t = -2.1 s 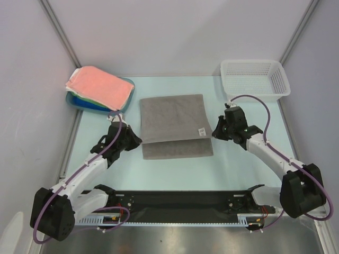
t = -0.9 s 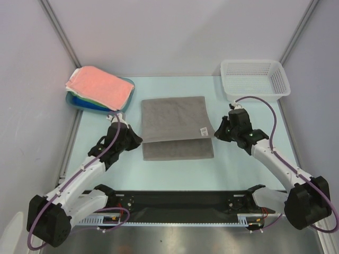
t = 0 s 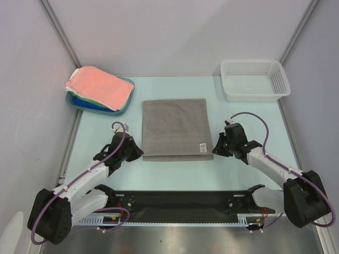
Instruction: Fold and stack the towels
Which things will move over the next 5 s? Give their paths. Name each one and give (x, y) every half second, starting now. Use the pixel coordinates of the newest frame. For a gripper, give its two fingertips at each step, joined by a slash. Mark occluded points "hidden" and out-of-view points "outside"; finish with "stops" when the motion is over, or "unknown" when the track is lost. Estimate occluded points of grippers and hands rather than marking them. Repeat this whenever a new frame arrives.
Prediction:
robot's left gripper: (142, 152)/(142, 152) (142, 156)/(142, 156) (142, 155)/(142, 155) (140, 147)/(140, 147) (140, 149)/(140, 149) (135, 158)/(139, 157) (136, 143)/(142, 141) (137, 143)/(142, 141) (138, 146)/(143, 144) stops
robot's right gripper: (214, 151)/(214, 151) (213, 155)/(213, 156) (214, 155)/(214, 155) (215, 146)/(216, 146) (215, 150)/(215, 150) (214, 158)/(220, 159) (209, 148)/(212, 149) (210, 157)/(213, 158) (208, 159)/(212, 159) (209, 160)/(210, 160) (210, 158)/(210, 158)

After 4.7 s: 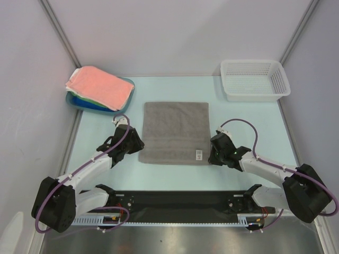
robot's left gripper: (138, 146)/(143, 144) (138, 146)/(143, 144) (137, 147)/(142, 145) (140, 122)/(148, 119) (145, 108)/(153, 107) (147, 108)/(153, 106) (143, 107)/(150, 106) (143, 107)/(150, 105) (145, 105)/(152, 103) (148, 104)/(153, 103) (151, 104)/(151, 104)
robot's right gripper: (209, 160)/(209, 160) (211, 156)/(211, 156) (214, 160)/(214, 160) (209, 137)/(216, 139) (199, 106)/(202, 107) (206, 107)/(208, 108) (208, 106)/(211, 107) (210, 105)/(215, 107) (210, 105)/(214, 106) (209, 104)/(212, 104) (210, 104)/(210, 104)

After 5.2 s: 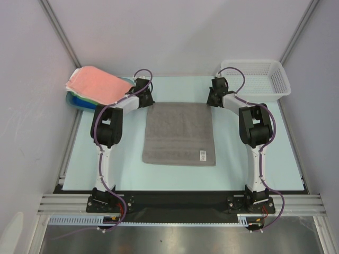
gray towel: (179, 135) (179, 133) (180, 139) (180, 142) (180, 142) (180, 142) (180, 142) (180, 142) (180, 142) (180, 144) (180, 145)
robot's left gripper: (151, 103)/(151, 103) (149, 96)/(149, 96) (147, 114)/(147, 114) (140, 135)/(145, 132) (140, 133)/(147, 130) (142, 139)/(148, 136) (144, 139)/(147, 137) (146, 137)/(147, 137) (147, 131)/(147, 131) (145, 130)/(145, 130) (143, 135)/(143, 135)
robot's right gripper: (210, 104)/(210, 104) (212, 100)/(212, 100) (213, 114)/(213, 114) (218, 132)/(225, 134) (214, 132)/(221, 134) (212, 133)/(217, 135) (212, 134)/(216, 135) (213, 134)/(214, 134) (215, 131)/(215, 131) (217, 132)/(217, 132) (216, 142)/(216, 142)

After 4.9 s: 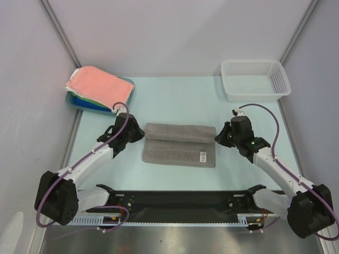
gray towel: (180, 145) (180, 146) (180, 147) (180, 148) (180, 148) (180, 148) (180, 148) (180, 148) (181, 143) (185, 128) (196, 105)
robot's left gripper: (143, 133)/(143, 133) (142, 139)/(142, 139) (141, 144)/(141, 144) (141, 149)/(141, 149) (141, 154)/(141, 154) (137, 149)/(142, 147) (143, 149)/(148, 148) (143, 152)/(148, 151) (145, 143)/(150, 141) (145, 126)/(150, 125) (145, 131)/(150, 130)
robot's right gripper: (216, 138)/(216, 138) (215, 147)/(215, 147) (215, 152)/(215, 152) (215, 157)/(215, 157) (214, 161)/(216, 161) (214, 155)/(220, 157) (211, 150)/(222, 153) (208, 148)/(212, 149) (210, 143)/(210, 143) (207, 105)/(207, 105) (213, 81)/(213, 81)

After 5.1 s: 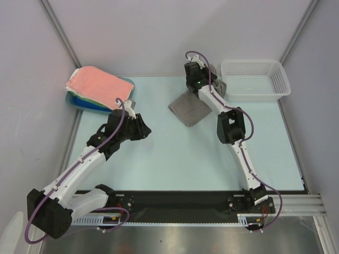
gray towel: (199, 99) (211, 85) (224, 74) (231, 76) (239, 77) (248, 79) (254, 84) (256, 84) stops
robot's left gripper: (145, 131)/(150, 131) (146, 133)/(151, 133) (148, 135)/(152, 135) (149, 136)/(153, 136) (149, 137)/(154, 136) (150, 137)/(154, 137) (151, 138)/(155, 138) (150, 138)/(156, 137) (136, 113)/(144, 109) (107, 106)/(112, 100) (104, 105)/(109, 99)
robot's right gripper: (217, 77)/(217, 77) (234, 67)/(234, 67) (253, 63)/(253, 63) (260, 72)/(260, 72) (270, 76)/(270, 76) (277, 75)/(277, 75) (280, 77)/(286, 78) (272, 70)/(288, 73) (213, 68)/(230, 70) (194, 99)/(209, 100) (193, 95)/(208, 96)

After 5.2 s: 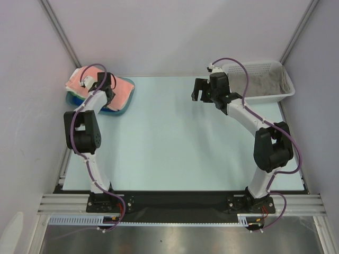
pink towel: (100, 87) (100, 87) (100, 87) (100, 87) (100, 87) (100, 87) (107, 87) (123, 84) (172, 80) (179, 126) (179, 127)
robot's left gripper: (104, 104)/(109, 98) (107, 102)/(109, 99) (108, 97)/(110, 94) (109, 97)/(112, 94) (110, 98)/(112, 95) (112, 97)/(112, 96) (110, 87)/(110, 87) (136, 68)/(136, 68) (150, 56)/(150, 56) (166, 136)/(173, 136) (150, 139)/(155, 137)
robot's right gripper: (193, 95)/(207, 96) (192, 95)/(207, 96) (192, 95)/(207, 96) (192, 96)/(206, 96) (192, 97)/(206, 98) (191, 98)/(205, 99) (190, 98)/(204, 99) (189, 95)/(203, 95) (195, 84)/(210, 85) (192, 119)/(208, 119) (193, 140)/(205, 139)

